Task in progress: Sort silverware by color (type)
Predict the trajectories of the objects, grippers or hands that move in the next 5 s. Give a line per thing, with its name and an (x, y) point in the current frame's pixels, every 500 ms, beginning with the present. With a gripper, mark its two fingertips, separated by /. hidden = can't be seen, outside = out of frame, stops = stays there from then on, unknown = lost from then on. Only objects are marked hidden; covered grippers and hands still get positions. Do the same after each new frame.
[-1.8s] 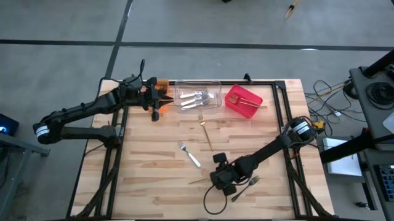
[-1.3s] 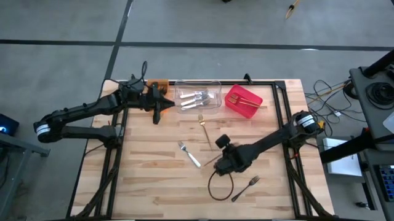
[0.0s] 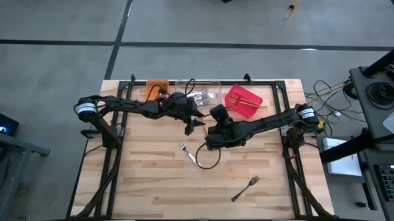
gold fork: (214, 114) (213, 114) (212, 114) (211, 114) (209, 114) (206, 113) (202, 107) (201, 103) (201, 102) (198, 101) (196, 101)
robot's left gripper: (205, 117)/(205, 124) (205, 120)/(205, 122) (208, 121)/(208, 121) (207, 121)/(207, 121) (207, 122)/(207, 122) (204, 121)/(204, 121) (203, 111)/(203, 111) (206, 107)/(206, 107) (204, 104)/(204, 104) (196, 102)/(196, 102) (196, 103)/(196, 103)
robot's right gripper: (220, 111)/(220, 111) (217, 111)/(217, 111) (216, 112)/(216, 109) (219, 109)/(219, 103) (210, 113)/(211, 110) (214, 110)/(215, 109) (221, 109)/(221, 108) (222, 113)/(222, 112) (218, 117)/(219, 117) (216, 113)/(219, 110) (201, 102)/(208, 96)

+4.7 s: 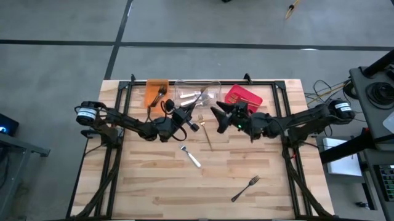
gold fork: (196, 101) (196, 101) (196, 101) (196, 101) (197, 101) (197, 103) (192, 128) (189, 143) (188, 143) (188, 142) (186, 134)
robot's left gripper: (195, 103)/(195, 103) (195, 103)/(195, 103) (196, 103)/(196, 103) (196, 103)/(196, 103) (196, 104)/(196, 104) (195, 103)/(196, 104) (194, 108)/(194, 108) (189, 141)/(189, 141) (193, 142)/(193, 143) (194, 142)/(194, 147) (193, 142)/(193, 142)
robot's right gripper: (212, 107)/(216, 103) (195, 99)/(202, 94) (192, 97)/(199, 92) (196, 94)/(198, 92) (195, 95)/(195, 95) (195, 96)/(195, 96) (198, 99)/(198, 99) (211, 105)/(211, 105) (211, 109)/(211, 109) stops

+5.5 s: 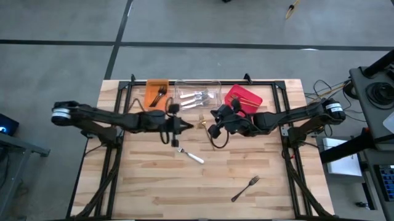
gold fork: (185, 126) (179, 107) (183, 107) (189, 115) (193, 120) (195, 121) (197, 123) (202, 129) (207, 138) stops
robot's left gripper: (194, 126)/(194, 126) (183, 102)/(183, 102) (187, 102)/(187, 102) (195, 108)/(195, 108) (199, 115)/(199, 115) (199, 115)/(199, 116) (198, 114)/(199, 117) (196, 115)/(197, 121) (195, 125)/(194, 132) (203, 129)/(201, 135) (208, 132)/(207, 136)
robot's right gripper: (211, 111)/(211, 111) (201, 115)/(201, 115) (198, 114)/(199, 112) (188, 127)/(190, 120) (185, 125)/(188, 118) (187, 121)/(187, 120) (187, 121)/(188, 121) (195, 124)/(195, 124) (208, 148)/(208, 148) stops

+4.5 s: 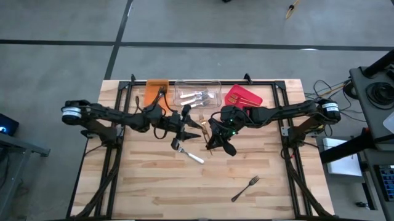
gold fork: (207, 138) (207, 138) (203, 132) (193, 112) (192, 111) (191, 109) (195, 106) (204, 103) (225, 96) (241, 97) (245, 100)
robot's left gripper: (203, 129)/(201, 135) (208, 132)/(207, 136) (207, 130)/(207, 130) (191, 103)/(191, 103) (191, 102)/(191, 102) (191, 101)/(191, 101) (191, 101)/(191, 101) (186, 96)/(189, 101) (172, 90)/(175, 97) (166, 88)/(170, 94) (166, 88)/(170, 94)
robot's right gripper: (207, 148)/(207, 148) (207, 149)/(207, 149) (206, 148)/(205, 145) (203, 119)/(205, 113) (192, 112)/(195, 106) (188, 110)/(191, 105) (190, 107)/(190, 107) (198, 104)/(198, 104) (221, 107)/(221, 107) (233, 102)/(233, 102) (248, 99)/(248, 99)

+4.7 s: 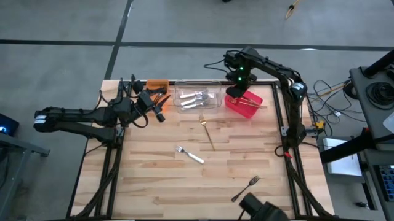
gold fork: (245, 98) (246, 101) (245, 103) (242, 106) stops
robot's left gripper: (166, 88)/(170, 94) (165, 87)/(170, 93) (165, 87)/(170, 93) (165, 88)/(170, 94) (166, 89)/(170, 95) (166, 99)/(170, 105) (177, 119)/(179, 125) (182, 144)/(182, 150) (181, 158)/(183, 164) (183, 159)/(186, 164) (184, 159)/(187, 164)
robot's right gripper: (239, 98)/(239, 98) (250, 100)/(250, 100) (245, 98)/(245, 98) (242, 100)/(244, 98) (241, 97)/(243, 95) (226, 91)/(227, 89) (214, 116)/(215, 114) (211, 137)/(211, 135) (202, 138)/(201, 137) (199, 146)/(199, 144) (199, 156)/(198, 155)

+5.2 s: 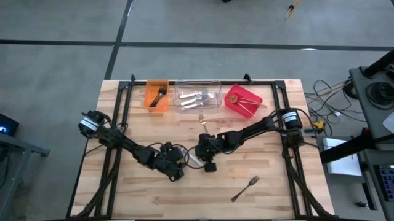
robot's left gripper: (184, 157)/(186, 162) (181, 154)/(184, 160) (174, 149)/(177, 154) (181, 153)/(185, 156) (191, 161)/(195, 163) (192, 154)/(197, 156) (189, 152)/(194, 154) (188, 154)/(195, 156) (185, 155)/(192, 158) (185, 156)/(186, 157) (181, 156)/(182, 157)
robot's right gripper: (198, 159)/(197, 157) (197, 160)/(197, 158) (196, 164)/(196, 163) (198, 155)/(198, 153) (214, 151)/(214, 150) (216, 148)/(216, 147) stops

